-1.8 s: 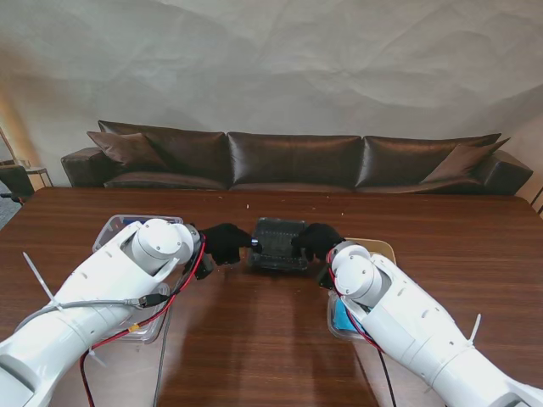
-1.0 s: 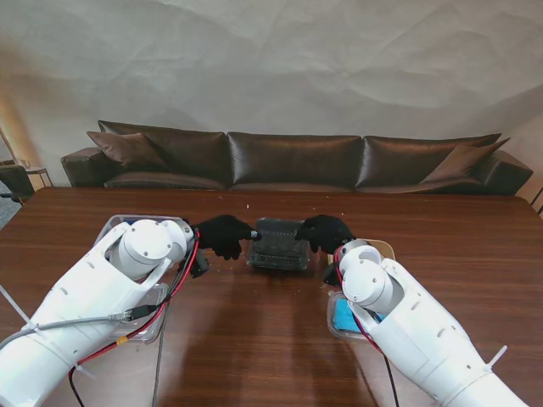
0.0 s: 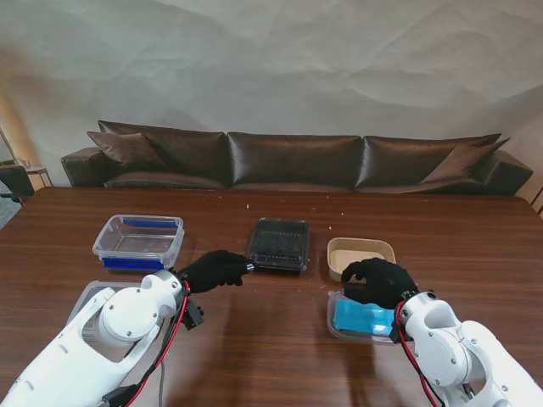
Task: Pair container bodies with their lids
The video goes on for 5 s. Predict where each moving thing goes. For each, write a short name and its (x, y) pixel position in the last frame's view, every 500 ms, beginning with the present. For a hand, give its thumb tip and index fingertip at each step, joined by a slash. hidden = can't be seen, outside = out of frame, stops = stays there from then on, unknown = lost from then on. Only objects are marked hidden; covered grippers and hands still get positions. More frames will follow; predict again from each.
clear lid with blue label: (363, 317) (363, 317) (363, 317) (362, 320) (361, 322) (361, 322) (361, 322) (357, 323) (352, 324) (347, 325) (343, 326)
left hand: (253, 267)/(240, 284) (250, 282)/(235, 298) (249, 287)/(233, 304) (249, 287)/(232, 304) (244, 288)/(228, 304) (244, 289)/(228, 305) (243, 290)/(227, 306) (241, 291)/(225, 307) (238, 292)/(223, 308) (235, 292)/(219, 308) (234, 292)/(218, 308)
right hand: (344, 293)/(343, 280) (346, 307)/(347, 294) (340, 324)/(343, 315) (333, 330)/(335, 321) (322, 335)/(324, 326) (322, 334)/(326, 325) (321, 333)/(328, 324) (314, 333)/(322, 323) (304, 333)/(313, 324) (297, 339)/(307, 331) (292, 342)/(302, 333)

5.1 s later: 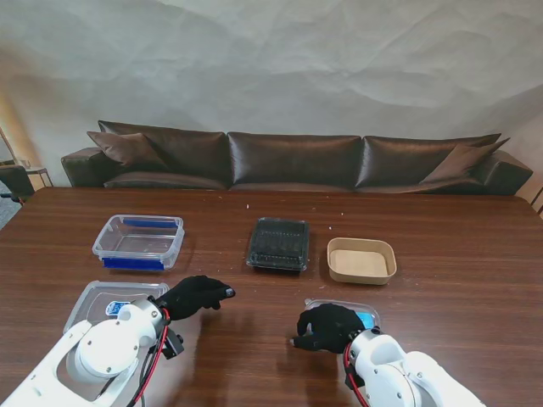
clear lid with blue label: (342, 326) (334, 328) (328, 329) (322, 331) stops
right hand: (291, 342)/(301, 333) (282, 342)/(292, 333) (276, 342)/(285, 334) (270, 343)/(278, 334) (270, 338)/(277, 330) (285, 309)/(291, 298) (312, 293)/(315, 275) (335, 283)/(337, 260) (344, 280)/(342, 259) (346, 281)/(344, 260) (349, 282)/(344, 264)

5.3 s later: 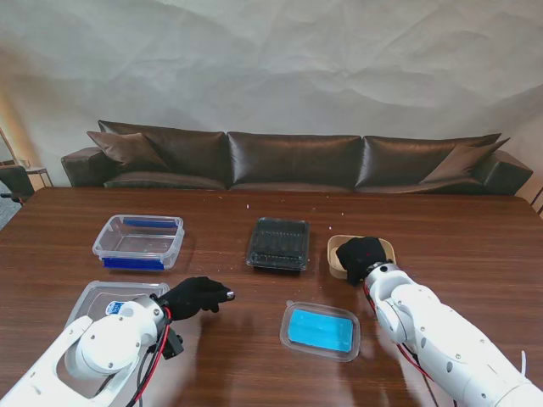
brown paper container: (361, 259) (357, 263) (350, 270) (346, 276) stops
left hand: (233, 295)/(216, 311) (233, 295)/(217, 311) (233, 295)/(217, 310) (232, 294)/(216, 309) (232, 295)/(215, 310) (231, 294)/(215, 310) (237, 295)/(220, 311) (249, 302)/(230, 318) (264, 315)/(241, 330) (270, 320)/(247, 333) (277, 322)/(254, 335)
right hand: (350, 282)/(344, 265) (347, 288)/(342, 270) (343, 295)/(339, 277) (333, 300)/(329, 282) (330, 302)/(326, 285) (328, 301)/(325, 284) (330, 293)/(331, 276) (342, 295)/(344, 281) (364, 319)/(361, 309) (368, 335)/(367, 326) (367, 343)/(367, 333)

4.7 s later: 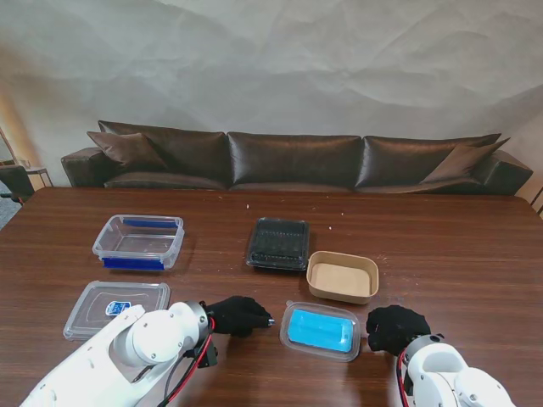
clear lid with blue label: (320, 331) (320, 331) (320, 330) (320, 330) (319, 330) (317, 330) (313, 331) (310, 332) (311, 329) (315, 322) (318, 315)
left hand: (273, 321)/(250, 334) (280, 323)/(257, 337) (284, 319)/(261, 333) (287, 315)/(266, 329) (289, 313)/(268, 327) (287, 311)/(267, 327) (284, 311)/(265, 327) (281, 315)/(262, 331) (279, 314)/(261, 330) (281, 309)/(263, 325) (284, 301)/(265, 318)
right hand: (370, 341)/(369, 331) (365, 345)/(366, 334) (360, 342)/(363, 334) (355, 340)/(360, 333) (352, 338)/(358, 333) (350, 338)/(355, 333) (349, 339)/(354, 335) (348, 339)/(353, 334) (349, 333)/(353, 326) (354, 326)/(356, 317) (358, 319)/(361, 310)

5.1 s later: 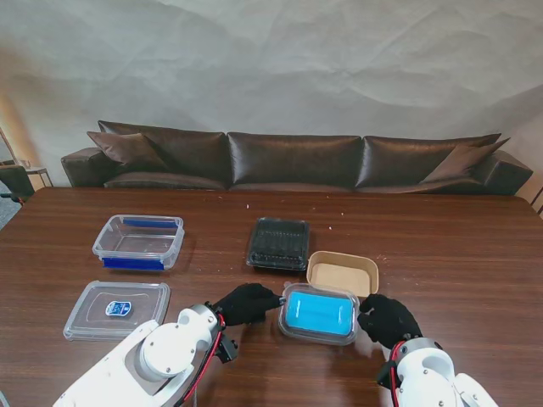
clear lid with blue label: (319, 314) (323, 304) (330, 290) (335, 280) (341, 269) (343, 267) (344, 268) stops
left hand: (284, 300)/(266, 317) (288, 290)/(271, 308) (296, 272)/(279, 291) (303, 261)/(287, 279) (310, 249)/(294, 266) (313, 246)/(297, 264) (314, 246)/(298, 263) (313, 246)/(299, 263) (313, 247)/(299, 264) stops
right hand: (359, 318)/(361, 309) (361, 308)/(365, 298) (366, 293)/(370, 287) (370, 280)/(375, 275) (374, 267)/(380, 264) (376, 267)/(382, 263) (377, 268)/(383, 264) stops

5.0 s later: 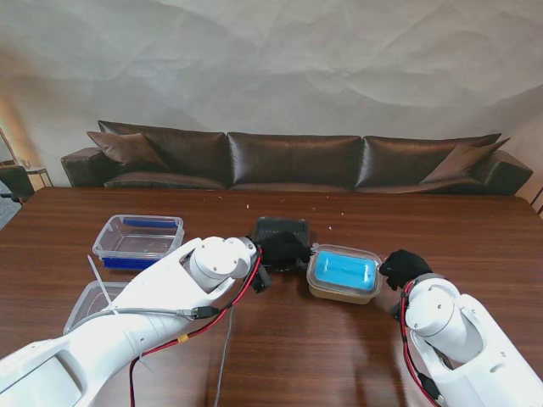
right hand: (380, 270)/(384, 265) (380, 270)/(384, 266) (379, 270)/(384, 265) (379, 270)/(384, 266) (379, 270)/(384, 266) (379, 270)/(384, 266) (380, 268)/(384, 265) (367, 265)/(374, 267) (364, 271)/(372, 272) stops

